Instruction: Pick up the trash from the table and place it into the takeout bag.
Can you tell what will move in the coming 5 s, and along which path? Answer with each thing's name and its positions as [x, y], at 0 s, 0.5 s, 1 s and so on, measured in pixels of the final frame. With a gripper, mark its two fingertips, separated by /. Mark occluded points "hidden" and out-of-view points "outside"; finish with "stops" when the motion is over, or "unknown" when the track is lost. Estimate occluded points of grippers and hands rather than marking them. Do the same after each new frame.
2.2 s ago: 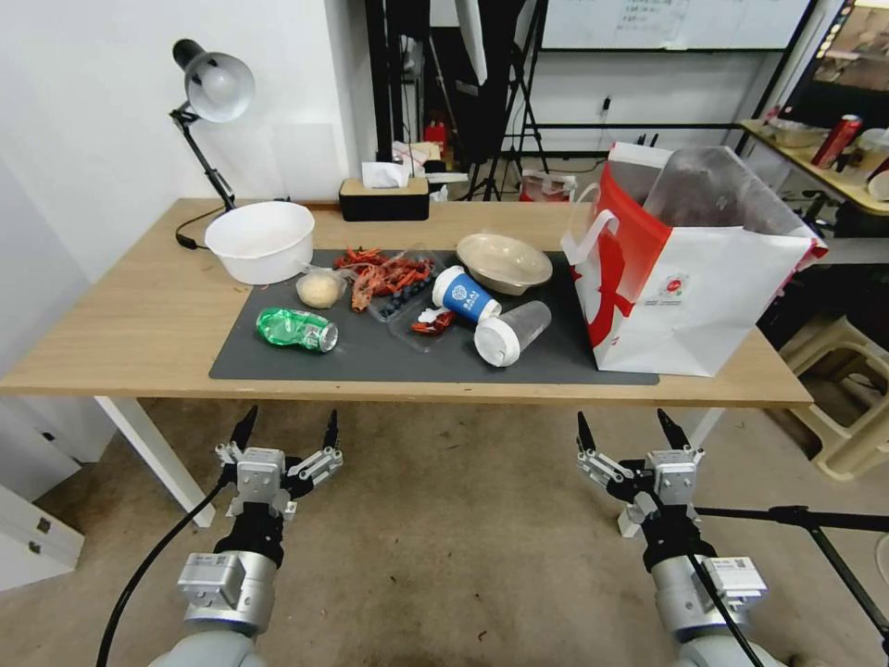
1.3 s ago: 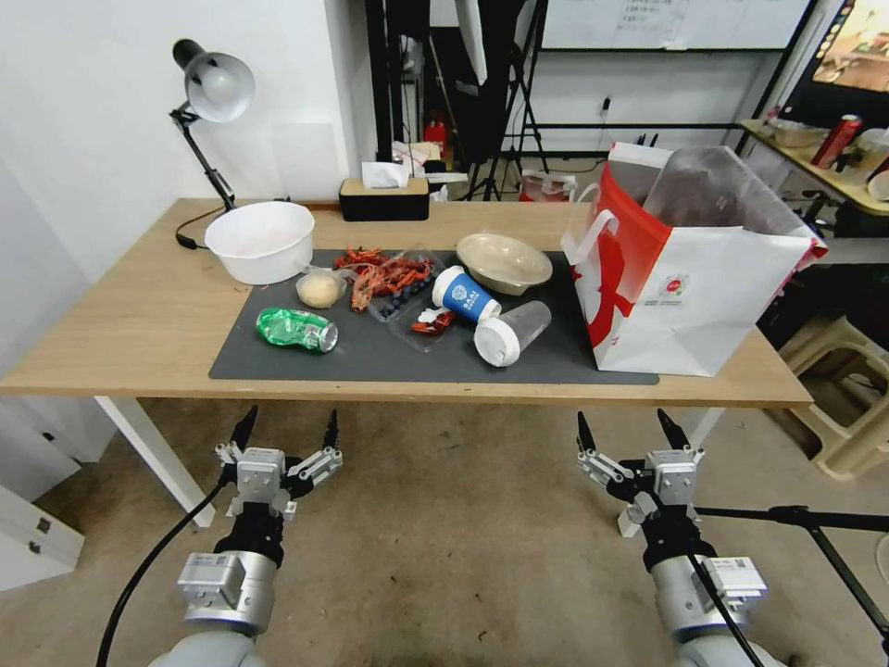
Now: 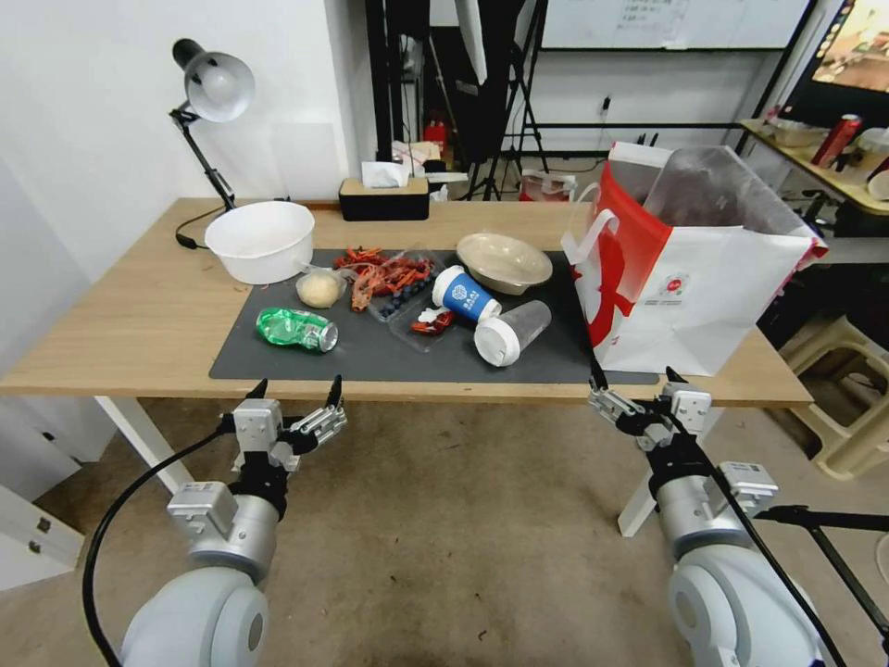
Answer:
clear plastic cup with white lid: [511, 333] [511, 333] [511, 333] [511, 333] [509, 331] [502, 327] [502, 308] [534, 268] [666, 179] hidden hidden
robot's right gripper: [664, 367]/[594, 360] [604, 350]/[542, 341] [547, 338]/[486, 331] [537, 337]/[476, 335] [528, 342]/[477, 341] [510, 347]/[492, 347] [509, 349]/[501, 349] [516, 305]/[507, 305] [683, 179]/[673, 177] [734, 203]/[719, 198] [724, 188]/[672, 172]

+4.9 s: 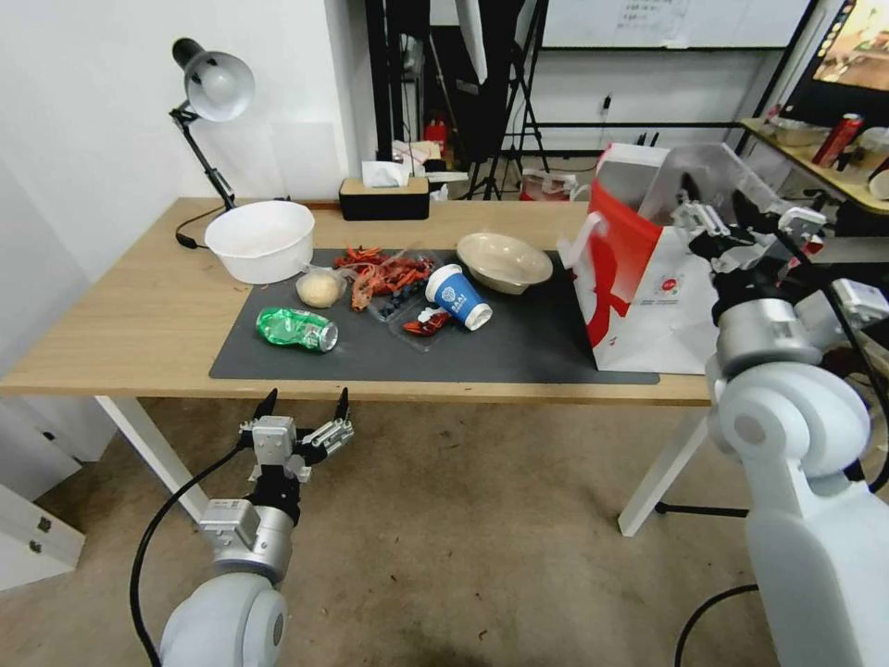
blue paper cup: [457, 296] [457, 296] [457, 296] [457, 296] [457, 296] [457, 296] [457, 294] [458, 292] [458, 290] [538, 196] [638, 138]
robot's right gripper: [739, 195]/[692, 179] [648, 260]/[577, 260] [622, 382]/[553, 384] [610, 373]/[544, 374] [573, 327]/[515, 328] [529, 290]/[480, 291] [500, 295]/[454, 298] [482, 303]/[456, 304] [471, 303]/[469, 303] [504, 221]/[503, 221] [691, 140]/[689, 140]

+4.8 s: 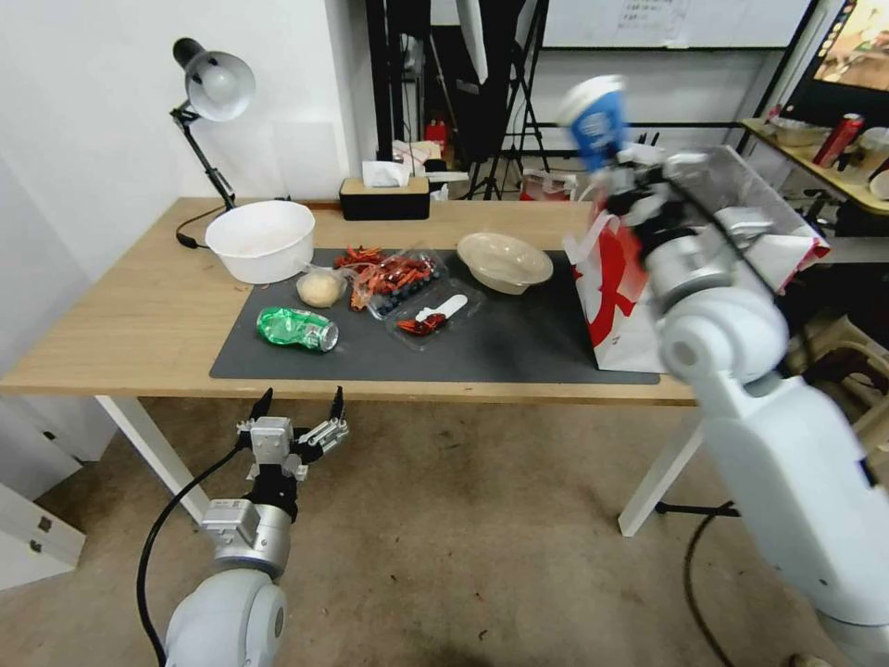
blue paper cup: [597, 126] [700, 156] hidden hidden hidden hidden hidden hidden hidden hidden hidden
robot's right gripper: [628, 142]/[627, 142] [720, 169]/[705, 168] [753, 153]/[695, 147] [640, 218]/[573, 219] [636, 335]/[568, 337] [640, 383]/[573, 381] [607, 364]/[544, 357] [569, 316]/[516, 301] [537, 287]/[496, 262] stops

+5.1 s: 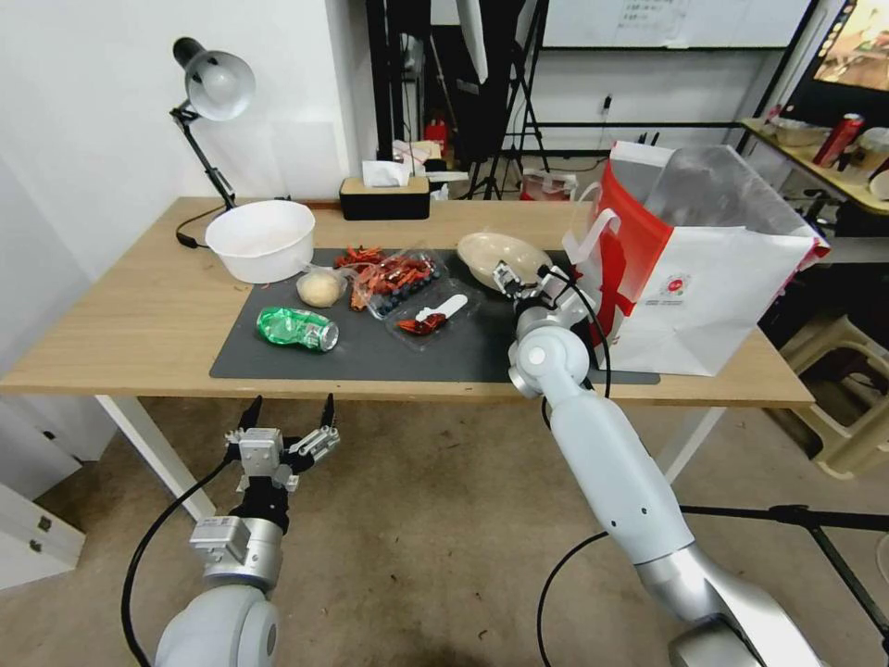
beige oval bowl: [504, 263] [497, 258] [495, 236] [475, 207] [524, 176] [630, 147] [700, 143] hidden hidden hidden hidden
robot's right gripper: [532, 288]/[503, 261] [528, 280]/[518, 270] [529, 267]/[529, 266] [513, 226]/[513, 226] [566, 147]/[565, 147] [718, 102]/[717, 102] [773, 162]/[771, 162] [806, 163]/[753, 161] [716, 174]/[653, 159] [632, 298]/[564, 297] [624, 385]/[558, 385]

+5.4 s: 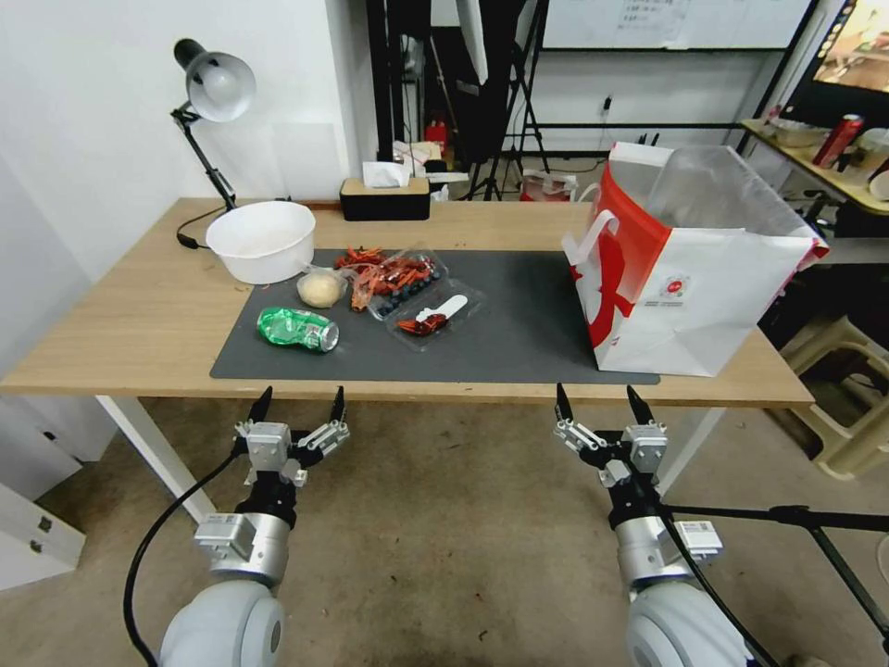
crushed green can: [296, 329] [296, 329] [296, 329] [296, 329] [295, 329] [294, 328] [293, 331] [290, 336] [276, 338] [269, 336] [314, 270]
robot's left gripper: [274, 389]/[342, 389] [282, 361]/[347, 358] [290, 343]/[350, 334] [271, 344]/[328, 325] [265, 331]/[319, 309] [256, 330]/[309, 309] [259, 334]/[312, 313] [263, 334]/[315, 317] [266, 341]/[302, 331] [268, 343]/[290, 336] [322, 265]/[343, 264]

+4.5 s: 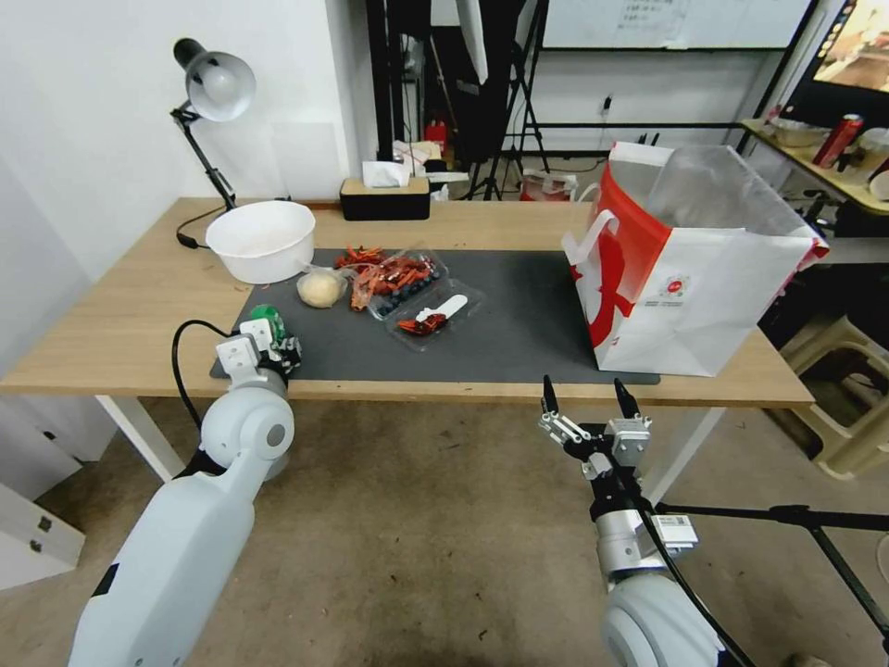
crushed green can: [269, 336] [314, 270] [435, 206] [555, 143] hidden hidden hidden hidden hidden hidden hidden
robot's left gripper: [268, 343]/[290, 336] [322, 265]/[343, 264] [426, 207]/[447, 212] [551, 146]/[575, 155] [664, 126]/[691, 138] [706, 139]/[734, 152] [674, 123]/[742, 148] [516, 142]/[577, 153] [403, 194]/[455, 199] [352, 217]/[406, 222] [304, 254]/[361, 258]
robot's right gripper: [614, 380]/[547, 378] [619, 380]/[551, 377] [631, 376]/[563, 371] [638, 375]/[571, 370] [643, 375]/[576, 369] [645, 377]/[577, 370] [650, 377]/[582, 369] [649, 377]/[581, 369] [640, 381]/[573, 374] [638, 383]/[571, 376] [638, 388]/[571, 382]

